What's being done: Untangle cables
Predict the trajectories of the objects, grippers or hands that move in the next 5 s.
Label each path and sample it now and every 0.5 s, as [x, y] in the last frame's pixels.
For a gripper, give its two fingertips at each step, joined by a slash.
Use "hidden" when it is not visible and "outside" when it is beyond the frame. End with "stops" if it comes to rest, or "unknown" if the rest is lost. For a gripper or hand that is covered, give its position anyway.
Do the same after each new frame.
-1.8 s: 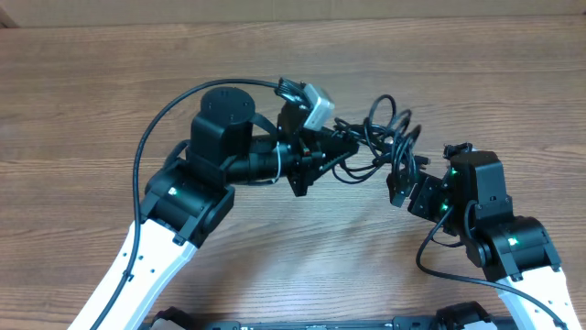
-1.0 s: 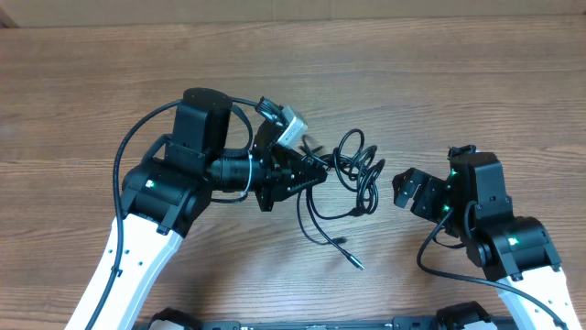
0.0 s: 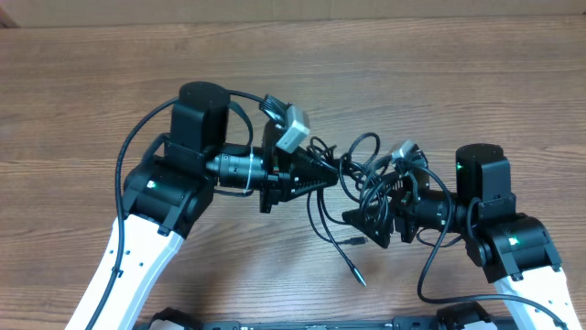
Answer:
tangled black cable bundle: [355, 190] [372, 210] [374, 210] [362, 195] [348, 183] [334, 171] [355, 171] [376, 170] [384, 170] [373, 170] [362, 171]
robot's left gripper: [335, 177]/[336, 177] [354, 195]/[354, 196] [358, 195]/[358, 195] [336, 170]/[337, 170] [318, 151]/[318, 151] [314, 165]/[314, 165] [321, 168]/[322, 169] [352, 149]/[352, 150] [365, 170]/[365, 171] [385, 193]/[385, 193] [368, 172]/[368, 172]
robot's right gripper: [346, 214]/[369, 184] [343, 216]/[353, 170] [349, 197]/[349, 197] [371, 181]/[371, 181] [367, 186]/[367, 186] [360, 193]/[360, 193] [362, 191]/[387, 178] [376, 185]/[409, 178] [354, 205]/[373, 174] [354, 183]/[360, 170] [366, 178]/[366, 178]

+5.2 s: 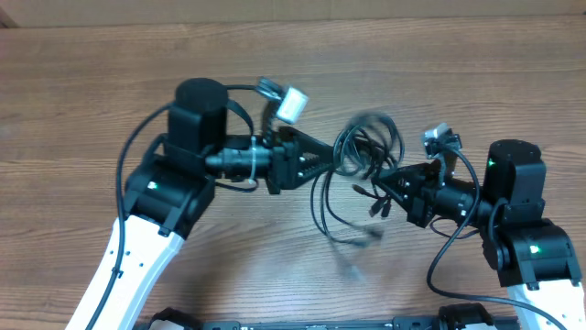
tangled black cable bundle: [358, 171] [347, 180] [336, 188] [326, 196] [320, 204] [314, 212] [310, 219] [306, 225] [304, 234] stops
robot's left gripper: [333, 152]/[338, 158] [316, 143]/[339, 164] [307, 150]/[327, 193] [317, 152]/[323, 210] [341, 166]/[336, 229] [341, 195]/[341, 196] [337, 200]/[336, 200] [328, 197]/[328, 198] [321, 207]/[321, 207] stops
robot's right gripper: [378, 176]/[378, 175] [381, 175]/[381, 175] [370, 189]/[370, 189] [364, 209]/[364, 209] [361, 217]/[361, 216] [362, 221]/[362, 221] [357, 219]/[365, 185] [357, 210]/[371, 180] [358, 213]/[374, 185] [367, 215]/[370, 207] [368, 210]/[368, 210]

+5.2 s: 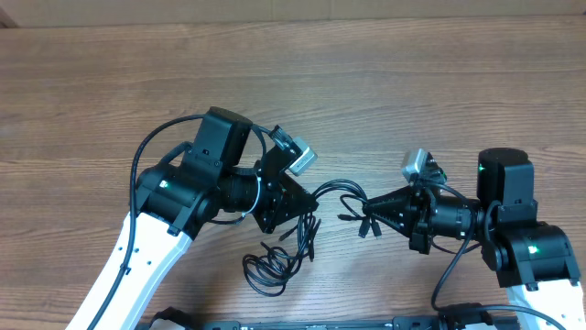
tangled black cable bundle: [301, 237] [301, 239] [291, 248] [292, 249] [316, 255] [335, 260] [305, 261] [282, 229] [295, 214] [309, 199] [328, 196]
robot's left gripper: [316, 205]/[316, 206] [320, 216]/[320, 216] [307, 226]/[307, 226] [304, 233]/[304, 233] [337, 239]/[337, 239] [360, 252]/[360, 253] [333, 248]/[334, 249] [295, 202]/[295, 203] [301, 184]/[301, 184] [318, 169]/[318, 169] [334, 164]/[334, 164]
robot's right gripper: [365, 207]/[365, 206] [364, 209]/[364, 209] [363, 208]/[363, 208] [363, 203]/[363, 203] [363, 202]/[363, 201] [363, 202]/[363, 202] [366, 195]/[366, 195] [368, 194]/[368, 194] [376, 198]/[390, 188] [367, 201]/[398, 180] [363, 178]/[391, 167]

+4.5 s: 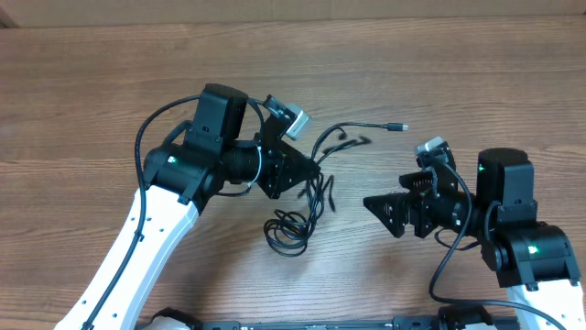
tangled black cable bundle: [309, 199] [328, 196] [335, 196] [336, 197] [342, 194] [347, 201] [347, 195] [351, 173] [355, 151] [366, 164] [372, 170]
robot's left gripper: [318, 169]/[318, 169] [334, 164]/[334, 164] [348, 174]/[348, 174] [349, 177]/[349, 177] [352, 164]/[352, 164] [363, 180]/[363, 180] [356, 169]/[356, 169] [350, 142]/[351, 142] [362, 123]/[362, 123] [378, 141]/[379, 141] [381, 149]/[381, 149]
robot's right gripper: [367, 201]/[398, 180] [363, 178]/[391, 167] [366, 170]/[392, 172] [397, 169]/[435, 186] [383, 164]/[419, 171] [390, 142]/[428, 155] [410, 168]/[452, 189] [374, 169]/[403, 164] [364, 186]/[384, 171] [366, 185]/[382, 174] [375, 179]/[375, 179]

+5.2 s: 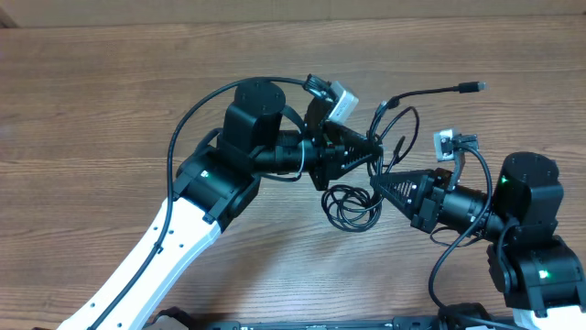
tangled black cable bundle: [372, 169] [373, 180] [366, 187] [358, 192] [354, 191] [352, 193] [352, 192] [328, 177] [308, 162] [301, 152] [288, 148]
robot's left gripper: [379, 151]/[379, 151] [357, 161]/[358, 161] [368, 157]/[369, 158] [375, 168]/[376, 169] [374, 165]/[375, 165] [376, 161]/[376, 162] [368, 153]/[368, 154] [303, 124]/[303, 124] [254, 115]/[255, 115] [232, 109]/[232, 109] [209, 113]/[209, 113]
robot's right gripper: [375, 180]/[375, 179] [375, 177]/[375, 177] [372, 179]/[380, 175] [370, 181]/[380, 175] [373, 170]/[383, 172] [370, 168]/[376, 171] [372, 169]/[372, 169] [371, 169]/[371, 169] [370, 171]/[370, 171] [380, 168]/[380, 168] [396, 151]/[396, 151]

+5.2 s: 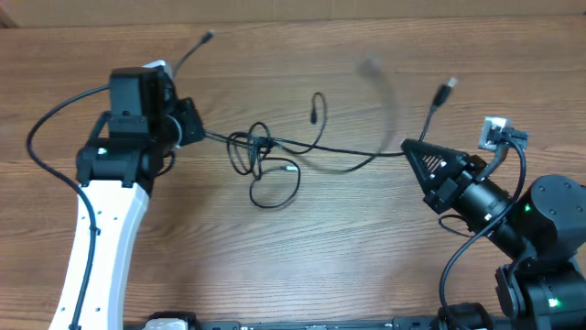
tangled black cable bundle: [279, 147] [218, 158] [247, 130] [320, 128] [328, 137] [343, 143] [350, 151] [357, 158] [356, 161] [372, 156] [389, 151]
robot's left gripper: [187, 115]/[187, 115] [165, 111]/[165, 111] [236, 72]/[236, 72] [309, 68]/[309, 68] [341, 82]/[341, 83] [366, 93]/[366, 93] [396, 109]/[396, 110] [390, 106]/[390, 107] [288, 117]/[288, 117] [248, 138]/[248, 138] [232, 136]/[232, 136]
robot's right gripper: [410, 143]/[410, 143] [422, 149]/[440, 157] [392, 169]/[422, 181] [381, 170]/[403, 187] [364, 150]/[380, 173] [358, 151]/[372, 177] [361, 157]/[369, 171] [366, 167]/[366, 167] [365, 161]/[365, 161] [403, 137]/[403, 137] [465, 125]/[465, 125]

